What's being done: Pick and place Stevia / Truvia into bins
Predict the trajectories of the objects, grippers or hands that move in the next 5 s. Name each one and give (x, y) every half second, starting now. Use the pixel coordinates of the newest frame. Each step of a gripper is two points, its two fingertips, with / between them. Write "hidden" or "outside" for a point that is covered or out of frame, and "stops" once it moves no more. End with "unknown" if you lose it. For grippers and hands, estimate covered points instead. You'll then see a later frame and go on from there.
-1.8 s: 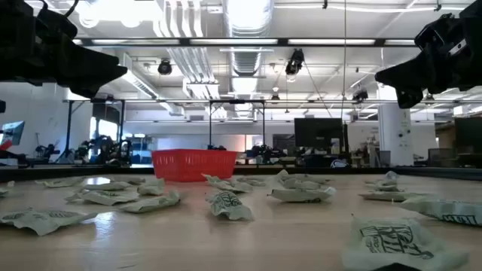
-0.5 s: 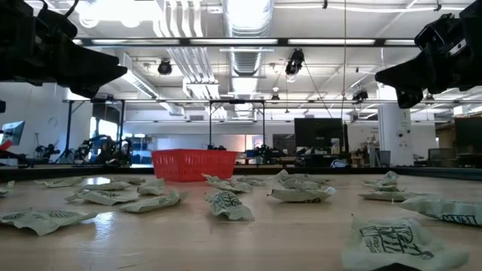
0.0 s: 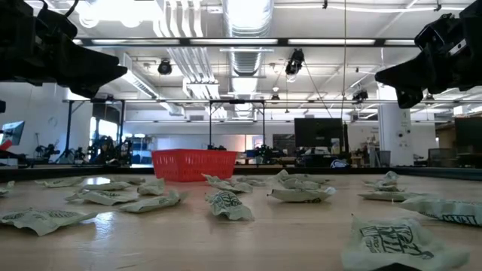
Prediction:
robot's left gripper: (126, 81)/(119, 73) (126, 81)/(119, 73) (126, 81)/(119, 73) (126, 81)/(119, 74) (126, 81)/(119, 73) (127, 69)/(121, 61) (129, 70)/(125, 63) (126, 36)/(123, 27) (137, 51)/(129, 44) (133, 117)/(130, 116) (116, 167)/(112, 169)
robot's right gripper: (376, 78)/(376, 78) (376, 78)/(376, 78) (376, 78)/(376, 78) (376, 78)/(376, 78) (376, 75)/(376, 75) (375, 63)/(375, 63) (375, 47)/(375, 47) (376, 66)/(376, 66) (372, 47)/(372, 47) (371, 46)/(371, 46) (371, 43)/(368, 44)

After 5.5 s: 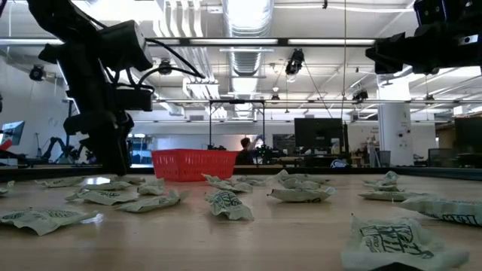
pale green sweetener packet: (128, 180) (122, 176) (128, 155) (162, 136) (185, 135) hidden hidden hidden hidden hidden hidden
pale green sweetener packet: (286, 177) (286, 177) (286, 177) (286, 177) (286, 177) (286, 177) (286, 177) (286, 177) (283, 175) (274, 169) (238, 124)
robot's left gripper: (125, 170)/(121, 174) (120, 180)/(117, 183) (111, 162)/(111, 162) (178, 125)/(178, 125) (183, 136)/(183, 137) (180, 116)/(183, 121) (153, 96)/(155, 98) (149, 96)/(150, 97) (149, 100)/(151, 102) (143, 106)/(144, 107) (122, 121)/(122, 121)
robot's right gripper: (375, 51)/(367, 54) (375, 54)/(368, 56) (375, 57)/(369, 58) (375, 58)/(369, 60) (363, 79)/(358, 81) (340, 111)/(336, 111) (295, 146)/(294, 145) (289, 172)/(288, 171) (285, 182)/(284, 181) (273, 171)/(273, 171) (237, 128)/(237, 128)

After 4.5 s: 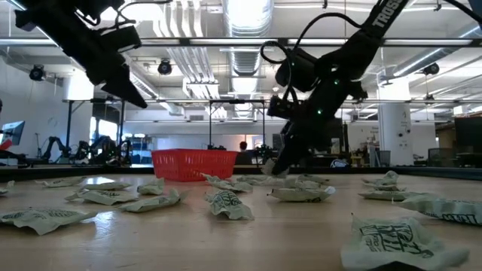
pale green sweetener packet: (274, 169) (238, 124) (211, 120) hidden hidden hidden hidden hidden hidden hidden hidden
pale green sweetener packet: (62, 182) (62, 182) (62, 182) (62, 182) (61, 181) (60, 179) (54, 177) (55, 169) (99, 140) (159, 109) (176, 125)
robot's left gripper: (143, 106)/(144, 107) (122, 121)/(122, 121) (119, 126)/(118, 126) (114, 135)/(113, 135) (87, 168)/(88, 168) (74, 182)/(77, 184) (70, 180)/(73, 180) (61, 178)/(61, 178) (111, 147)/(111, 147) (183, 108)/(183, 108) (187, 130)/(187, 130)
robot's right gripper: (273, 171)/(273, 171) (237, 128)/(237, 128) (210, 124)/(210, 124) (212, 135)/(213, 132) (236, 121)/(234, 119) (261, 121)/(258, 120) (284, 133)/(280, 132) (292, 143)/(289, 142) (280, 147)/(276, 147) (267, 149)/(264, 149) (260, 160)/(257, 159)

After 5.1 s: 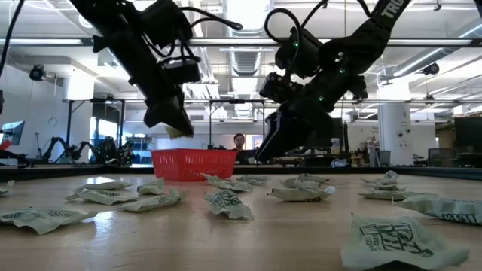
pale green sweetener packet: (253, 181) (252, 181) (256, 179) (251, 159) (240, 131) hidden hidden hidden hidden hidden hidden
pale green sweetener packet: (106, 186) (106, 186) (106, 186) (106, 186) (106, 186) (106, 186) (106, 186) (106, 186) (107, 185) (120, 168) (159, 134)
robot's left gripper: (190, 132)/(190, 133) (189, 112)/(191, 117) (176, 81)/(178, 82) (171, 61)/(169, 60) (149, 89)/(143, 85) (127, 131)/(119, 129) (119, 145)/(113, 144) (105, 178)/(98, 180) (104, 187)/(98, 187) (113, 174)/(113, 174) (161, 126)/(160, 126)
robot's right gripper: (260, 160)/(257, 159) (262, 177)/(258, 175) (268, 182)/(266, 180) (263, 164)/(263, 164) (227, 119)/(227, 119) (216, 130)/(216, 130) (218, 134)/(219, 130) (247, 119)/(245, 118) (285, 97)/(282, 97) (309, 77)/(306, 78) (324, 120)/(320, 120)

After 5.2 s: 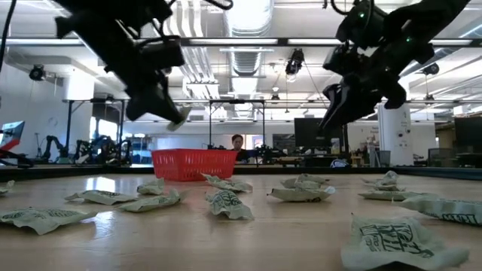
pale green sweetener packet: (310, 179) (310, 179) (310, 179) (308, 177) (288, 158) (236, 108) hidden hidden hidden hidden hidden
robot's left gripper: (178, 120)/(178, 120) (184, 129)/(184, 131) (184, 119)/(185, 125) (178, 96)/(179, 99) (159, 88)/(160, 89) (128, 125)/(126, 123) (141, 147)/(135, 143) (117, 156)/(112, 152) (47, 164)/(38, 159) outside outside
robot's right gripper: (325, 131)/(321, 131) (311, 150)/(308, 149) (306, 176)/(304, 174) (306, 178)/(305, 177) (284, 158)/(284, 158) (232, 102)/(232, 102) (205, 136)/(205, 136) (207, 134)/(208, 131) (240, 117)/(235, 119) (261, 124)/(254, 127) (262, 124)/(255, 127)

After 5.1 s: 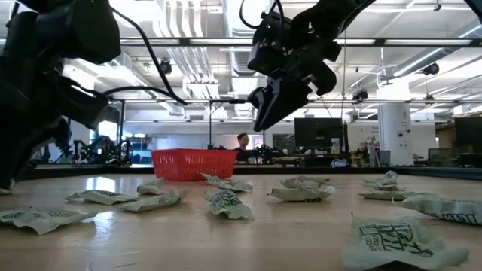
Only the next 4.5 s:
pale green sweetener packet: (1, 190) (39, 181) (138, 137) (174, 126) (183, 136) hidden hidden hidden hidden hidden
pale green sweetener packet: (313, 180) (313, 180) (313, 180) (313, 180) (313, 180) (313, 180) (314, 179) (296, 164) (248, 125) (225, 117)
robot's left gripper: outside (49, 172)/(49, 172) (161, 105)/(161, 105) (173, 122)/(173, 122) (182, 129)/(181, 132) (178, 127)/(177, 133) (171, 99)/(171, 103) (168, 70)/(167, 71) (161, 99)/(154, 95) (149, 121)/(142, 114)
robot's right gripper: (265, 127)/(259, 130) (294, 146)/(292, 147) (312, 158)/(310, 159) (304, 160)/(302, 162) (310, 167)/(308, 168) (301, 170)/(297, 170) (304, 183)/(301, 183) (290, 168)/(290, 168) (233, 117)/(233, 117) (219, 112)/(219, 112)

